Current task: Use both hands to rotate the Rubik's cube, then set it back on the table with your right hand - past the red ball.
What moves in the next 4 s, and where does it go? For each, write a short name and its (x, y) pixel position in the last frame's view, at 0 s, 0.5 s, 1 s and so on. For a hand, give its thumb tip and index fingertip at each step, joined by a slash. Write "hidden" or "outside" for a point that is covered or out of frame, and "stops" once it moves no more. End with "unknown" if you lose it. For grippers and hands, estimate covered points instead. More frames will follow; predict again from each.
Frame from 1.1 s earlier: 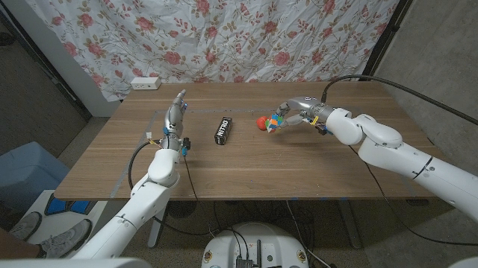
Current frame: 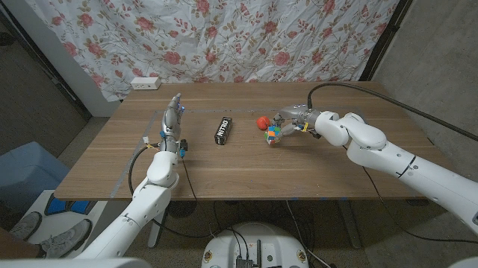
right robot hand: (277, 136)/(271, 124) (276, 136)/(269, 126) (274, 137)/(267, 127) (272, 137)/(265, 127) (270, 136)/(263, 125) (268, 137)/(264, 124) (265, 130)/(268, 115) (268, 120)/(271, 107) (270, 113)/(274, 103)

